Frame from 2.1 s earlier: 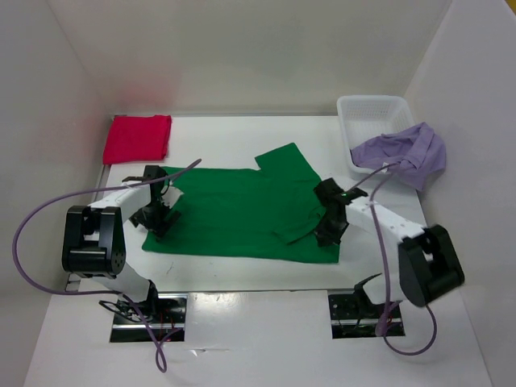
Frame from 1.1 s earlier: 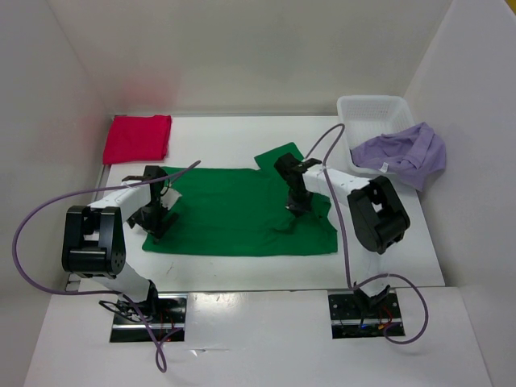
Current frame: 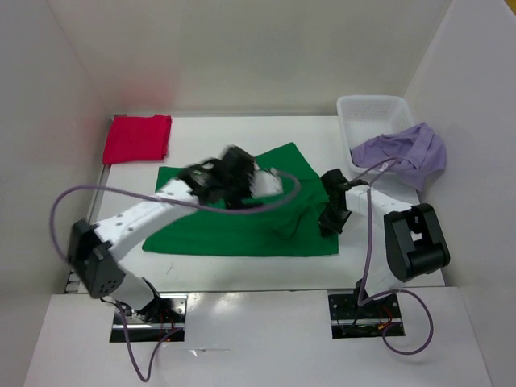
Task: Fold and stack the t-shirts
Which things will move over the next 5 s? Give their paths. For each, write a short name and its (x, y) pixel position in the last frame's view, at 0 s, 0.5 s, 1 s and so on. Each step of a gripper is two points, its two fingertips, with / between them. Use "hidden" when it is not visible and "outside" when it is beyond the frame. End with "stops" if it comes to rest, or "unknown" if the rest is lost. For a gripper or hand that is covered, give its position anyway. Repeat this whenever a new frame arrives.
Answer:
green t-shirt: (249, 207) (249, 207) (249, 207) (249, 207) (249, 207) (249, 207) (249, 207) (246, 208) (240, 210) stops
robot's left gripper: (235, 174)/(240, 202) (281, 220)/(278, 245) (286, 232)/(284, 249) (289, 235)/(289, 236) (279, 222)/(279, 222) (264, 209)/(269, 217) (223, 168)/(240, 185) (133, 216)/(156, 229) (117, 223)/(137, 239) (115, 230)/(137, 246) (108, 193)/(133, 205)
robot's right gripper: (324, 233)/(324, 233) (331, 223)/(331, 223) (331, 223)/(331, 223) (331, 222)/(331, 222) (331, 222)/(331, 222) (335, 222)/(335, 222) (325, 217)/(340, 234) (326, 247)/(330, 251) (322, 244)/(328, 254) (319, 213)/(337, 235) (276, 128)/(301, 133)

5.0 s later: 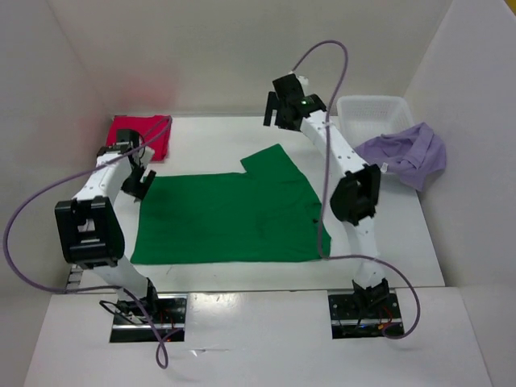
green t-shirt: (238, 213) (238, 213) (238, 213) (238, 213) (238, 213) (236, 218) (232, 226) (233, 228) stops
robot's left gripper: (109, 190)/(135, 200) (124, 189)/(147, 189) (127, 179)/(149, 179) (139, 176)/(155, 175) (152, 177)/(152, 177) (155, 189)/(155, 189) (145, 203)/(145, 203) (147, 211)/(147, 211) (147, 213)/(147, 213) (145, 219)/(147, 221) (143, 223)/(147, 227)
robot's right gripper: (273, 125)/(297, 129) (274, 145)/(295, 146) (267, 150)/(271, 150) (272, 152)/(272, 152) (273, 139)/(273, 139) (286, 172)/(286, 172) (302, 204)/(302, 204) (296, 222)/(296, 222) (300, 231)/(300, 231) (297, 232)/(310, 234) (266, 201)/(278, 202)

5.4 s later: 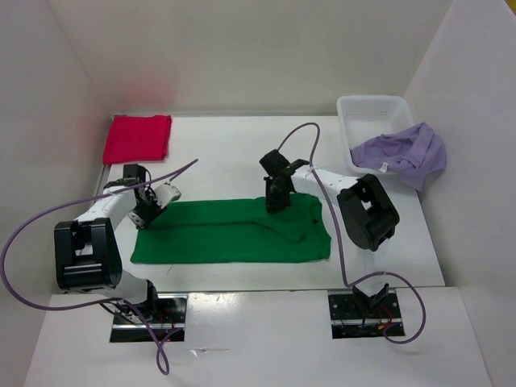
green t-shirt: (234, 231) (231, 233) (231, 234) (230, 234) (230, 234) (229, 233) (224, 226) (215, 204) (212, 190) stops
robot's left gripper: (143, 223)/(147, 228) (142, 223)/(146, 227) (140, 222)/(144, 227) (135, 225)/(143, 235) (127, 188)/(141, 199) (131, 198)/(145, 208) (123, 203)/(137, 212) (117, 214)/(139, 226) (121, 216)/(143, 226) (110, 209)/(136, 214) (120, 216)/(145, 220)
robot's right gripper: (268, 212)/(271, 212) (265, 230)/(265, 230) (261, 256)/(266, 255) (293, 223)/(305, 228) (313, 239)/(325, 252) (313, 255)/(319, 260) (310, 238)/(310, 238) (290, 170)/(293, 171) (286, 137)/(308, 139) (245, 186)/(272, 185) (190, 245)/(209, 242)

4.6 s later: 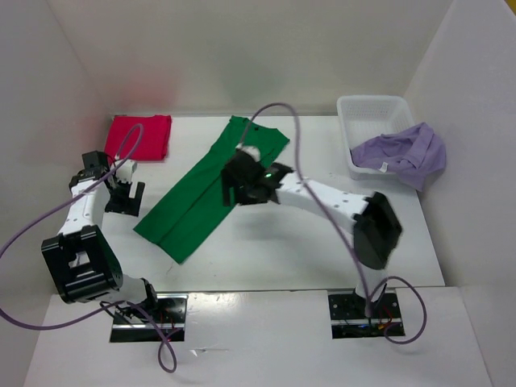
green t-shirt: (211, 189) (211, 189) (211, 189) (212, 189) (227, 196) (243, 205) stops
robot's left gripper: (111, 210)/(138, 214) (120, 217)/(145, 221) (115, 209)/(141, 214) (113, 207)/(140, 213) (110, 205)/(136, 217) (157, 191)/(170, 218) (191, 233)/(181, 253) (208, 239)/(191, 257) (220, 273)/(201, 281) (217, 278)/(203, 283) (211, 277)/(211, 277)
robot's right gripper: (226, 202)/(250, 200) (178, 246)/(199, 244) (174, 258)/(196, 258) (179, 257)/(179, 257) (240, 267)/(240, 267) (264, 278)/(283, 282) (265, 273)/(285, 277) (261, 265)/(281, 267) (263, 265)/(283, 268) (262, 270)/(282, 272) (269, 278)/(273, 279)

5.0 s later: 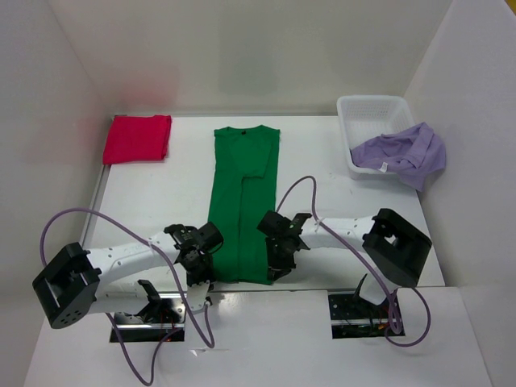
green t-shirt: (243, 205) (243, 203) (245, 184) (245, 178) (245, 176) (245, 176) (245, 176) (245, 176) (245, 176) (244, 176) (246, 187)
robot's left gripper: (211, 277)/(211, 277) (221, 264)/(221, 264) (223, 203)/(223, 203) (225, 183)/(225, 183) (225, 174)/(225, 174) (219, 174)/(221, 184) (205, 172)/(207, 187) (210, 215)/(204, 232) (217, 216)/(214, 226) (215, 220)/(215, 220) (217, 233)/(217, 233)
robot's right gripper: (269, 278)/(273, 278) (270, 273)/(270, 273) (275, 216)/(275, 216) (273, 196)/(273, 196) (274, 190)/(274, 190) (275, 180)/(288, 183) (265, 191)/(274, 191) (272, 219)/(287, 222) (267, 218)/(283, 221) (270, 226)/(270, 226) (276, 232)/(276, 232)

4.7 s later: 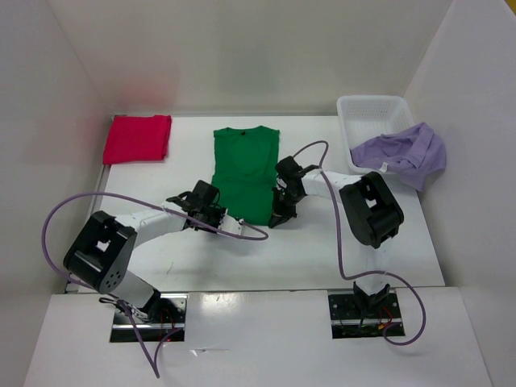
green t-shirt: (244, 177) (248, 196) (253, 215) (254, 212) (257, 205) (259, 195) (260, 192) stops
robot's left gripper: (214, 222)/(214, 222) (214, 242)/(214, 242) (214, 239)/(214, 239) (220, 193)/(220, 193) (227, 176)/(227, 176) (232, 169)/(232, 169) (233, 147)/(238, 156) (231, 171)/(239, 180) (219, 187)/(232, 193) (235, 195)/(241, 196) (231, 188)/(231, 188)
robot's right gripper: (270, 226)/(270, 226) (276, 244)/(276, 244) (278, 253)/(278, 253) (288, 215)/(288, 215) (290, 195)/(290, 195) (290, 180)/(290, 180) (296, 154)/(300, 156) (286, 177)/(286, 177) (289, 177)/(290, 178) (294, 170)/(296, 171) (308, 162)/(310, 163)

